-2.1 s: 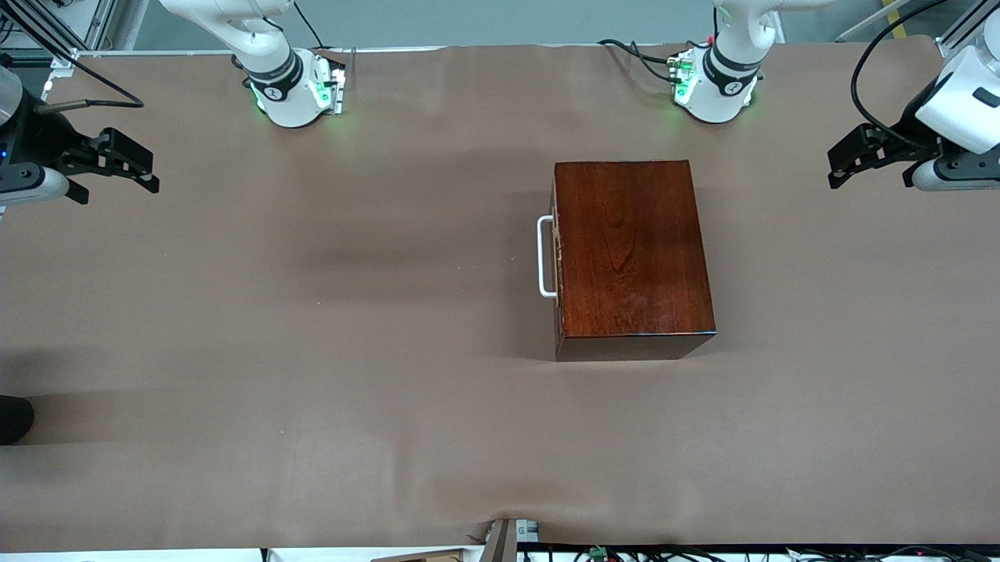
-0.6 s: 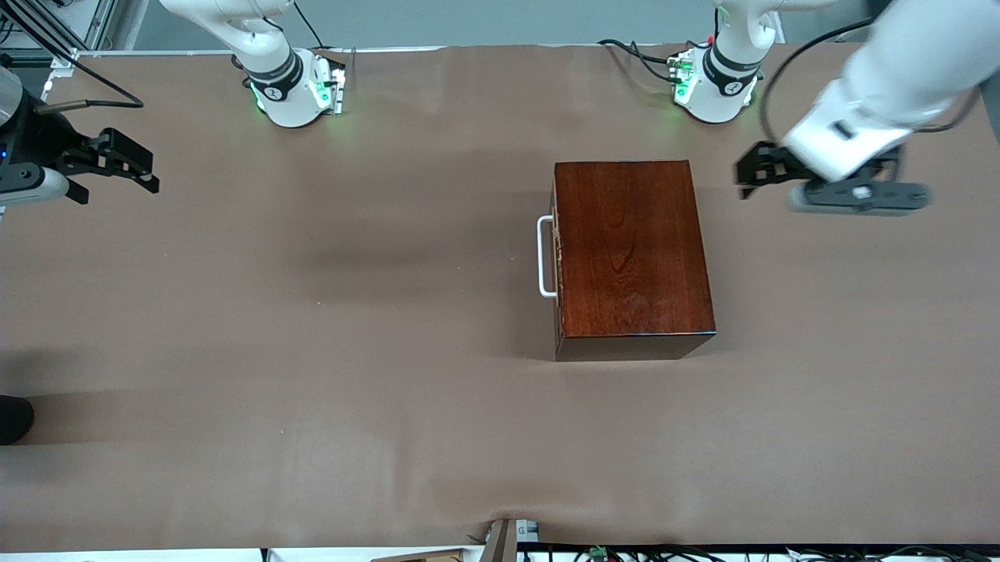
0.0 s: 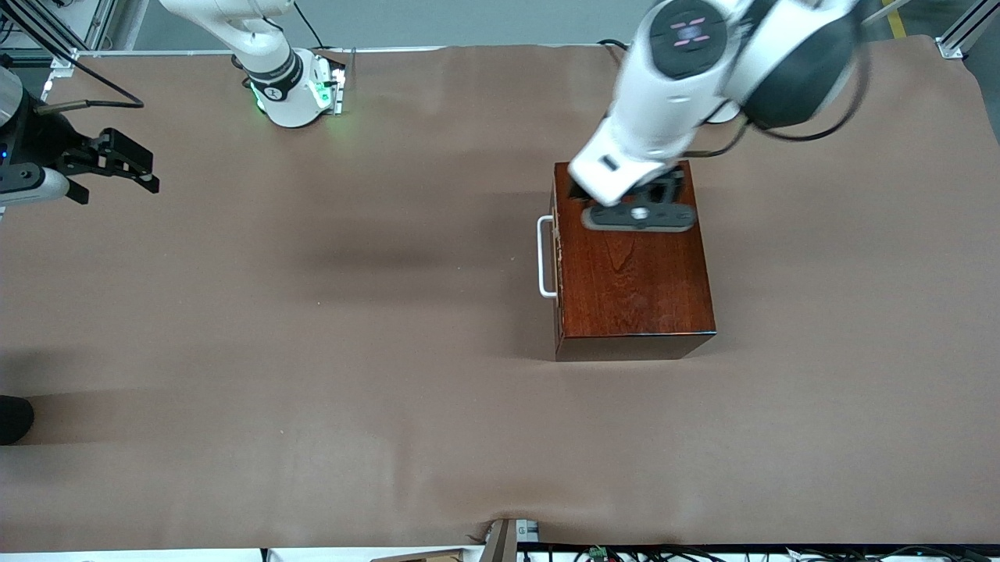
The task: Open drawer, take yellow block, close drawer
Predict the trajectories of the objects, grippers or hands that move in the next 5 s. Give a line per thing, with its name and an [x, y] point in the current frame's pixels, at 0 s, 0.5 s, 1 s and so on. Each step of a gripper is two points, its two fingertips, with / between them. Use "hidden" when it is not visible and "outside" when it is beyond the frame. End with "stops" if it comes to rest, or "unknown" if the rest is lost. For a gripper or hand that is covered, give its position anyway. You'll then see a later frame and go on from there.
wooden drawer with white handle: [620, 259] [620, 259] [620, 259] [620, 259] [620, 259] [620, 259] [608, 259] [586, 259] [566, 259] [557, 259] [556, 259]
yellow block: hidden hidden hidden hidden hidden hidden hidden [555, 244] [535, 244] [527, 244] [525, 244]
robot's left gripper: [586, 205]/[644, 206] [500, 234]/[553, 232] [464, 245]/[512, 239] [491, 259]/[534, 253] [499, 258]/[541, 251] [505, 259]/[545, 252] [493, 263]/[534, 255] [464, 264]/[506, 254] [443, 265]/[486, 254] [435, 265]/[478, 254] [435, 266]/[477, 254]
robot's right gripper: [90, 198]/[155, 188] [90, 198]/[155, 188] [90, 198]/[155, 188] [90, 198]/[155, 188] [90, 198]/[155, 188] [90, 198]/[155, 188] [89, 198]/[154, 188] [89, 198]/[154, 188] [79, 203]/[144, 194] [73, 221]/[135, 215] [83, 238]/[144, 231]

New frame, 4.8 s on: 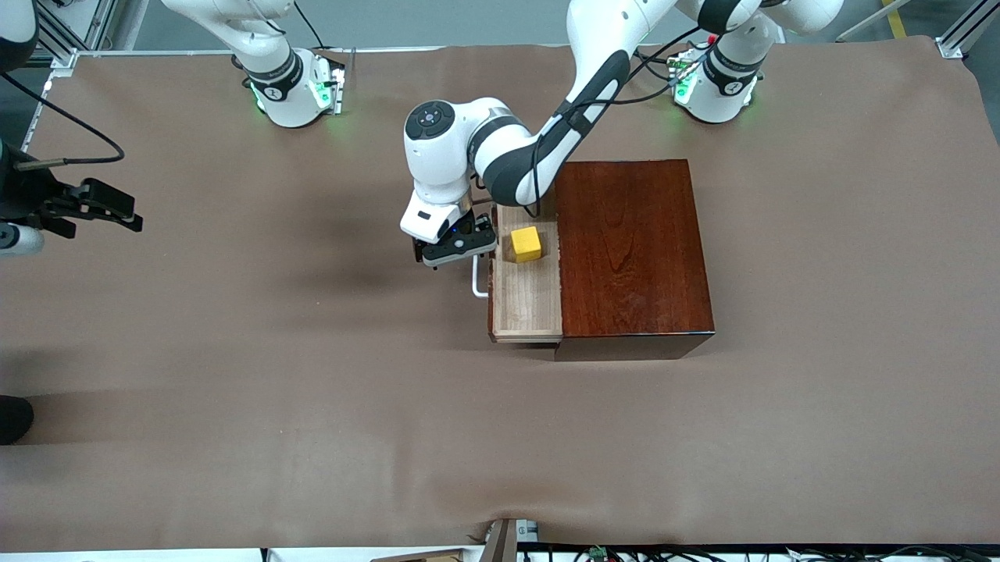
robot's left gripper: [435, 266]/[477, 254] [435, 266]/[477, 254] [436, 259]/[478, 248] [437, 246]/[481, 233] [491, 223]/[544, 206] [607, 213]/[667, 190] [742, 201]/[809, 181] [824, 183]/[889, 171] [850, 179]/[917, 169] [843, 178]/[910, 169] [839, 177]/[909, 174]
robot's right gripper: [77, 232]/[138, 226] [104, 251]/[161, 246] [126, 259]/[181, 258] [125, 259]/[180, 258] [132, 256]/[186, 260] [225, 234]/[275, 251] [309, 228]/[351, 257] [405, 226]/[435, 264] [470, 224]/[487, 269] [501, 217]/[513, 261] [511, 224]/[521, 266]

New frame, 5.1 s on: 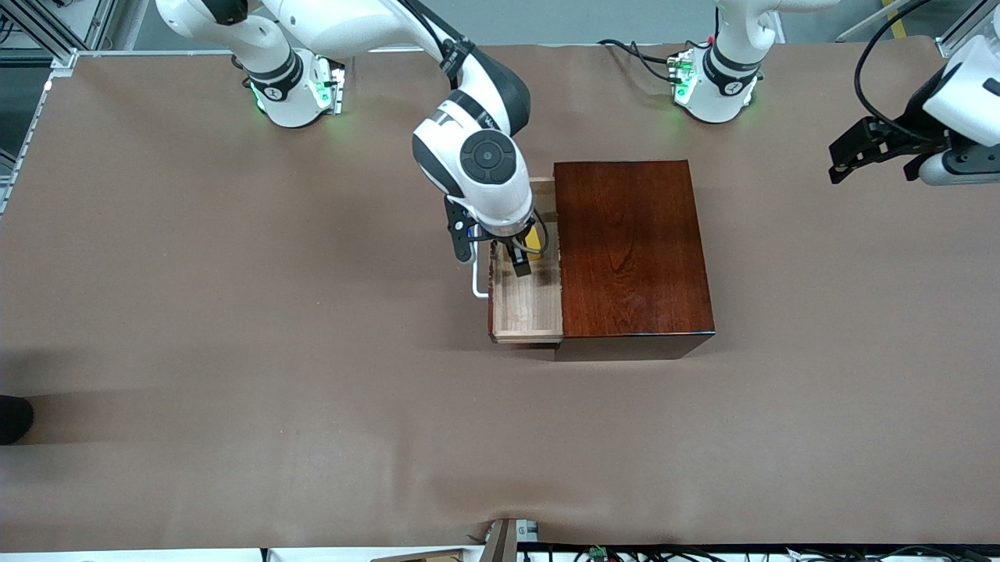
yellow block: [525, 244] [525, 244] [523, 248] [499, 257] [429, 275] [358, 293] [289, 304] [223, 307] [202, 304] [206, 300] [211, 298]
robot's left gripper: [834, 178]/[903, 175] [825, 182]/[894, 180] [835, 183]/[904, 180] [847, 185]/[915, 180] [848, 186]/[916, 180] [795, 182]/[862, 178] [691, 188]/[753, 182] [601, 192]/[659, 182] [519, 216]/[568, 198] [449, 231]/[492, 209] [423, 250]/[455, 223]
robot's right gripper: [511, 224]/[522, 266] [514, 227]/[525, 266] [517, 237]/[524, 261] [503, 251]/[508, 277] [459, 263]/[466, 292] [374, 288]/[389, 315] [253, 305]/[275, 326] [208, 308]/[233, 321] [190, 306]/[215, 310] [192, 305]/[215, 305] [195, 301]/[217, 302]

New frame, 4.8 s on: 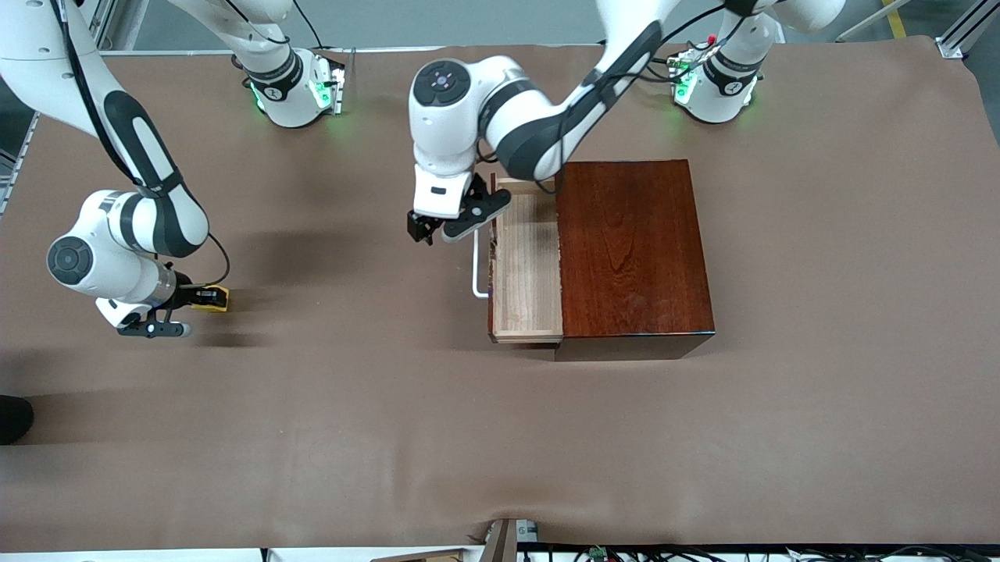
wooden drawer with white handle: [556, 259] [556, 259] [556, 259] [556, 259] [589, 259] [608, 259] [612, 259] [616, 259] stops
robot's left gripper: [428, 241]/[466, 217] [431, 260]/[459, 229] [439, 266]/[465, 234] [444, 268]/[469, 234] [479, 271]/[499, 235] [504, 269]/[522, 231] [517, 268]/[533, 230] [515, 268]/[532, 230] [488, 259]/[516, 224] [536, 250]/[581, 221] [615, 235]/[670, 214]
robot's right gripper: [197, 302]/[220, 302] [190, 299]/[221, 300] [183, 302]/[223, 302] [129, 304]/[180, 301] [89, 305]/[148, 301] [50, 256]/[119, 250] [70, 201]/[138, 200] [107, 192]/[172, 194] [99, 188]/[163, 182] [87, 190]/[151, 185] [77, 191]/[142, 186]

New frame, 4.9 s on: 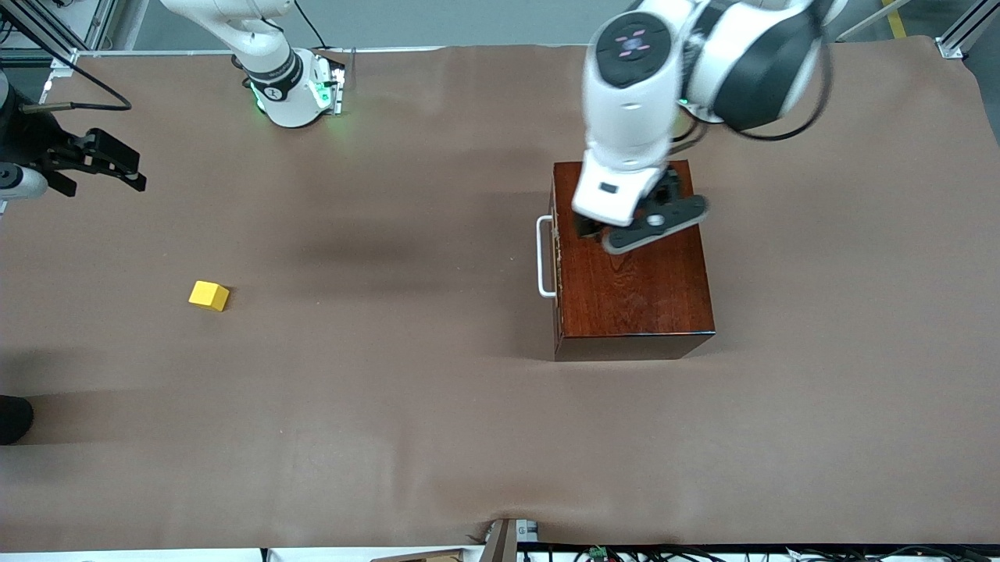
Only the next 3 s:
robot's left gripper: [599, 237]/[653, 216] [700, 228]/[761, 213] [795, 208]/[861, 198] [871, 186]/[939, 178] [873, 179]/[944, 173] [860, 179]/[930, 177] [851, 173]/[921, 172]

